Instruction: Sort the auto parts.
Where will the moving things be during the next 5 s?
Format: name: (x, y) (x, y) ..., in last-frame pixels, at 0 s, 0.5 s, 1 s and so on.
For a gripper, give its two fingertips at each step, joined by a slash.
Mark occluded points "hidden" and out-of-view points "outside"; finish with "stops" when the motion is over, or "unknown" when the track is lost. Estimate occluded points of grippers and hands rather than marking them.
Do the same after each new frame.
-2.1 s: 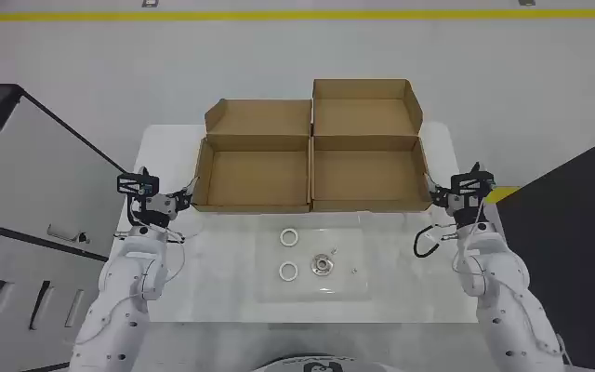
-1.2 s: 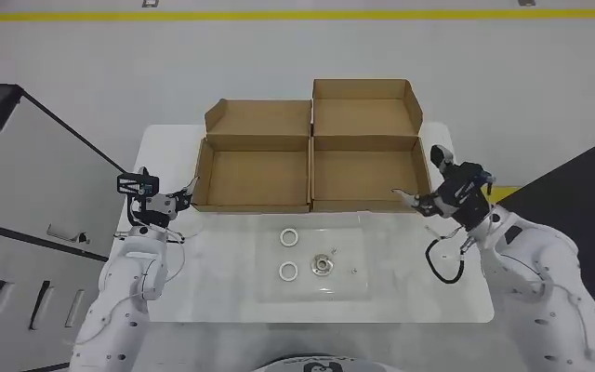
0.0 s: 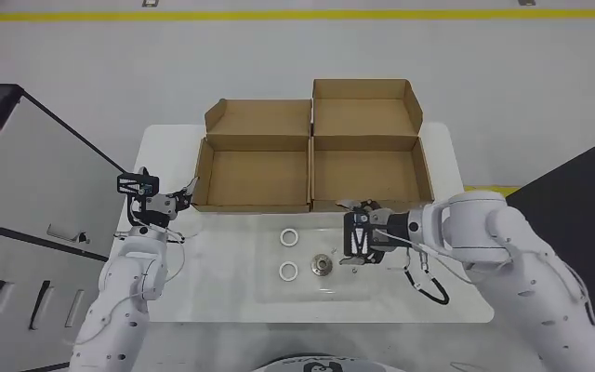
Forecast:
silver hex bolt: (334, 251) (334, 251) (334, 251) (334, 251) (334, 251) (334, 251) (334, 251) (333, 250) (333, 246) (332, 235) (353, 220)
robot's right gripper: (339, 269)/(340, 200) (348, 277)/(348, 214) (341, 279)/(344, 219) (335, 279)/(339, 223) (331, 270)/(335, 232) (330, 264)/(334, 237) (330, 261)/(334, 235) (327, 256)/(330, 239) (327, 242)/(327, 242) (328, 230)/(328, 230) (351, 215)/(351, 215)

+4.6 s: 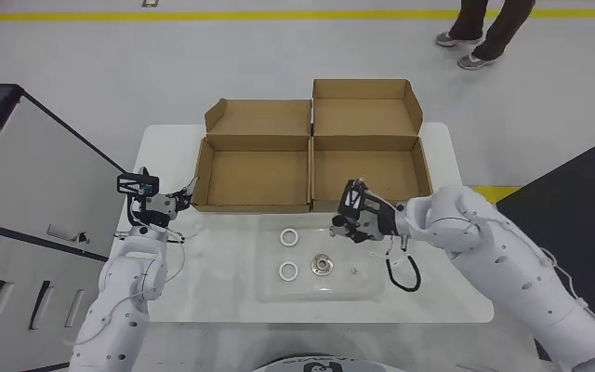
silver hex bolt: (332, 232) (358, 217) (383, 201) (382, 183) (401, 178) (421, 177) (423, 186) (425, 194) (417, 195) (407, 195) (401, 193)
robot's right gripper: (331, 227)/(331, 226) (357, 210)/(357, 209) (391, 190)/(391, 190) (383, 171)/(383, 170) (393, 151)/(393, 150) (440, 154)/(439, 153) (424, 170)/(423, 169) (425, 169)/(424, 168) (482, 177)/(480, 176) (413, 173)/(411, 173) (405, 164)/(404, 164)

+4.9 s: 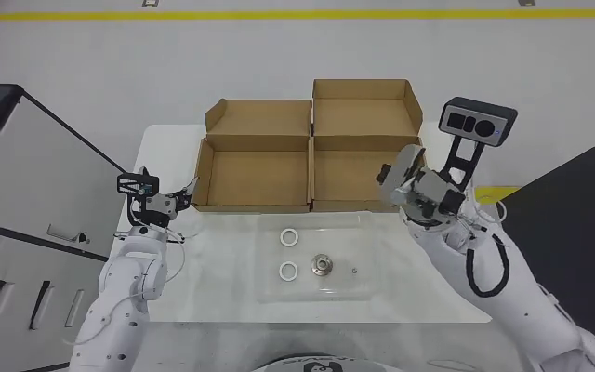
silver hex bolt: (399, 195) (409, 183) (420, 170) (417, 166) (406, 168) (394, 170) (415, 151) (435, 131) (416, 129) (396, 127) (388, 142)
robot's right gripper: (399, 168)/(397, 168) (435, 151)/(432, 151) (447, 142)/(445, 142) (369, 149)/(368, 148) (388, 147)/(386, 146) (390, 147)/(389, 146) (401, 137)/(400, 137) (441, 121)/(440, 121) (439, 113)/(439, 113) (397, 120)/(397, 119) (382, 141)/(382, 140)

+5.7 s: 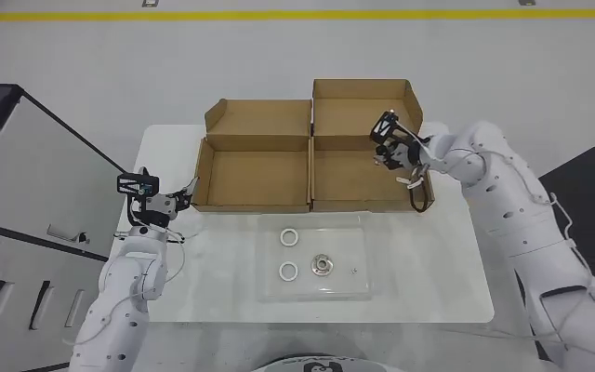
robot's right gripper: (375, 156)/(375, 156) (377, 164)/(378, 164) (377, 164)/(377, 164) (368, 178)/(386, 154) (369, 177)/(396, 140) (374, 178)/(403, 136) (369, 208)/(386, 152) (350, 242)/(354, 180) (358, 260)/(353, 199) (357, 273)/(347, 215) (354, 287)/(345, 230)

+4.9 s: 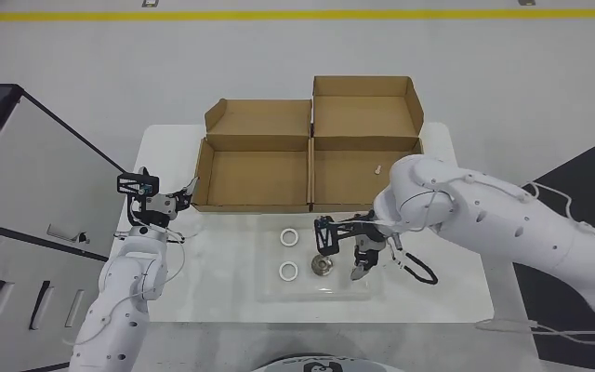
robot's right gripper: (354, 285)/(344, 228) (355, 292)/(347, 235) (357, 294)/(352, 238) (354, 282)/(351, 242) (352, 280)/(350, 252) (353, 284)/(351, 258) (354, 283)/(353, 259) (352, 281)/(351, 259) (353, 282)/(352, 262) (354, 279)/(354, 267) (354, 271)/(354, 271)

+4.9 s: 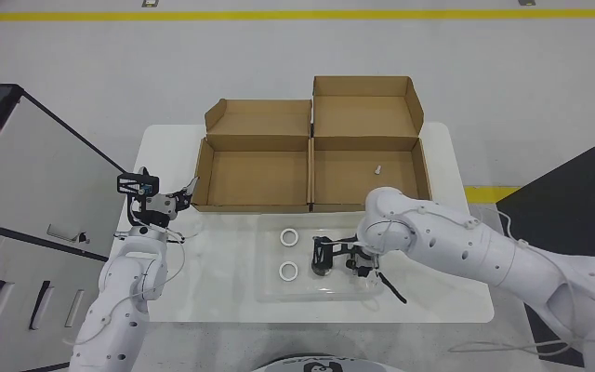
small silver screw: hidden hidden hidden hidden (340, 207) (356, 198) (363, 197) (389, 198) (403, 200) (400, 206) (397, 212)
robot's right gripper: (355, 272)/(355, 272) (347, 265)/(347, 264) (340, 255)/(340, 255) (324, 236)/(324, 236) (342, 204)/(342, 204) (364, 191)/(364, 190) (361, 191)/(360, 190) (379, 195)/(377, 194) (468, 201)/(464, 201) (489, 209)/(486, 209) (434, 214)/(431, 214)

